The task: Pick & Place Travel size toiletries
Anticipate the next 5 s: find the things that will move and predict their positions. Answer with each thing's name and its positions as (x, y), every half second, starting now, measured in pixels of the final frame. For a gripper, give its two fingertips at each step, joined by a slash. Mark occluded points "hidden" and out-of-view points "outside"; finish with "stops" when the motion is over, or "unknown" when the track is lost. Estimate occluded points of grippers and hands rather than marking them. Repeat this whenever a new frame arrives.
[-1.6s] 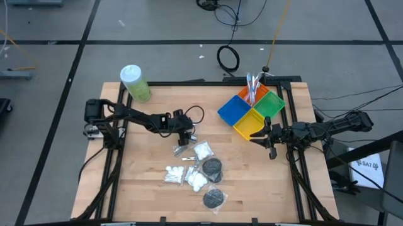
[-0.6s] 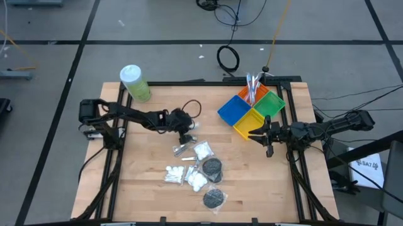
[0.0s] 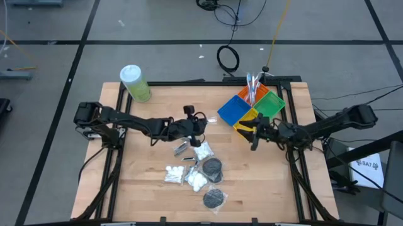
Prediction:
plastic-wrapped nail clipper: (210, 120) (211, 122) (211, 124) (215, 120) (219, 115) hidden hidden hidden hidden hidden hidden
robot's left gripper: (207, 120)/(207, 121) (208, 121)/(208, 122) (208, 123)/(208, 125) (208, 124)/(208, 126) (205, 127)/(206, 131) (200, 117)/(202, 120) (202, 117)/(203, 120) (201, 117)/(203, 121) (193, 133)/(195, 136) (191, 128)/(195, 139) (191, 129)/(193, 137)
robot's right gripper: (236, 129)/(238, 122) (217, 128)/(219, 122) (210, 128)/(211, 123) (211, 125)/(211, 124) (229, 114)/(229, 114) (269, 106)/(270, 106) (273, 107)/(275, 106) (264, 102)/(270, 100) (239, 113)/(242, 106) (238, 118)/(241, 112) (238, 121)/(240, 115)

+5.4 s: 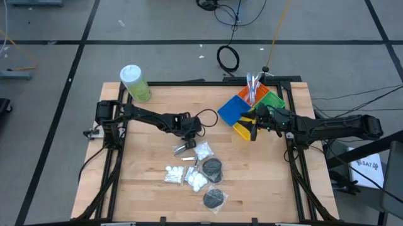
plastic-wrapped nail clipper: hidden (217, 125) (217, 125) (217, 126) (216, 127) (215, 127) (219, 114) hidden hidden hidden hidden
robot's left gripper: (194, 132)/(194, 133) (214, 120)/(214, 121) (214, 118)/(213, 119) (214, 120)/(214, 121) (214, 122)/(214, 123) (214, 121)/(214, 124) (209, 125)/(210, 135) (193, 117)/(196, 124) (192, 114)/(195, 120) (190, 120)/(193, 126) (187, 136)/(188, 142)
robot's right gripper: (237, 121)/(239, 115) (226, 125)/(227, 120) (217, 127)/(218, 122) (213, 124)/(214, 120) (213, 124)/(214, 120) (213, 123)/(214, 122) (223, 114)/(224, 113) (267, 106)/(269, 105) (270, 106)/(276, 104) (256, 107)/(265, 102) (234, 116)/(239, 108)

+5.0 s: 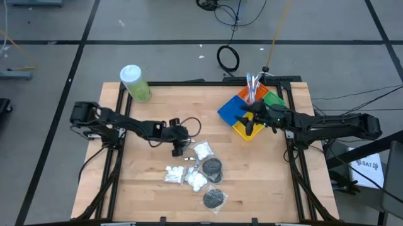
silver nail clipper: (190, 140) hidden hidden (210, 133) (211, 134) (212, 132) (214, 127) (216, 123) hidden hidden hidden
robot's left gripper: (187, 136)/(188, 142) (183, 130)/(185, 136) (182, 134)/(182, 135) (208, 133)/(208, 134) (210, 134)/(210, 134) (210, 134)/(210, 135) (210, 134)/(210, 135) (200, 120)/(201, 126) (184, 122)/(186, 127) stops
robot's right gripper: (234, 116)/(239, 108) (234, 120)/(238, 111) (234, 120)/(238, 112) (220, 138)/(220, 127) (214, 141)/(214, 131) (211, 139)/(211, 133) (211, 134)/(211, 133) (226, 119)/(226, 118) (268, 108)/(268, 107) (269, 107)/(271, 106) (269, 103)/(276, 101)

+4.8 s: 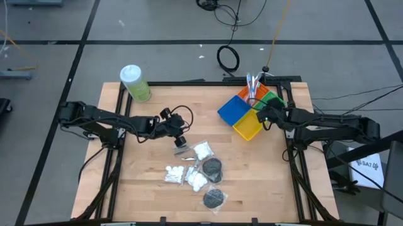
plastic-wrapped nail clipper: (180, 148) (180, 148) (180, 148) hidden hidden hidden (207, 125) (208, 125) (209, 125) (215, 114) hidden
robot's left gripper: (184, 121)/(187, 126) (183, 130)/(185, 135) (182, 141)/(183, 145) (181, 143)/(183, 147) (181, 138)/(181, 140) (193, 126)/(194, 127) (205, 122)/(205, 123) (205, 122)/(205, 123) (205, 121)/(205, 123) (207, 134)/(207, 140) (192, 124)/(194, 128)
robot's right gripper: (269, 105)/(274, 103) (258, 103)/(267, 99) (235, 113)/(240, 106) (233, 121)/(236, 113) (233, 121)/(236, 113) (226, 124)/(229, 117) (217, 127)/(219, 121) (207, 128)/(209, 122) (208, 125)/(208, 124) (214, 116)/(214, 115) (256, 104)/(257, 103)

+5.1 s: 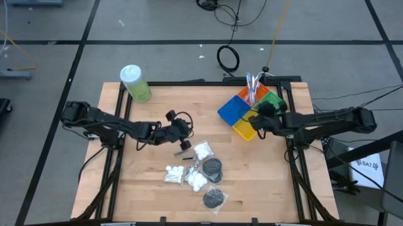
robot's left gripper: (192, 123)/(194, 127) (196, 128)/(197, 132) (191, 131)/(193, 135) (180, 144)/(184, 150) (176, 151)/(180, 160) (175, 152)/(178, 160) (175, 150)/(176, 157) (176, 151)/(176, 152) (175, 148)/(177, 154) (177, 143)/(181, 153) (182, 150)/(183, 151)
robot's right gripper: (261, 104)/(262, 103) (267, 105)/(271, 104) (251, 106)/(258, 102) (232, 115)/(236, 109) (229, 121)/(233, 114) (228, 132)/(229, 124) stops

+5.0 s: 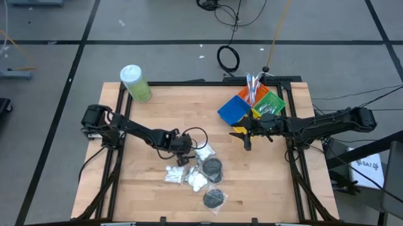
silver nail clipper: hidden hidden (208, 131) (212, 129) (212, 129) (221, 119) hidden hidden hidden hidden (269, 111)
robot's left gripper: (182, 150)/(183, 151) (191, 133)/(191, 133) (209, 130)/(209, 131) (213, 130)/(213, 130) (213, 131)/(213, 131) (213, 131)/(213, 140) (193, 126)/(196, 137) (193, 126)/(196, 135) (193, 131)/(196, 140) (189, 147)/(190, 157) (191, 155)/(193, 164)
robot's right gripper: (229, 133)/(230, 126) (226, 130)/(227, 123) (216, 130)/(216, 122) (212, 132)/(212, 125) (212, 129)/(212, 128) (216, 119)/(216, 119) (260, 102)/(260, 102) (267, 102)/(269, 102) (257, 102)/(263, 99) (236, 114)/(239, 108) (234, 120)/(237, 113)

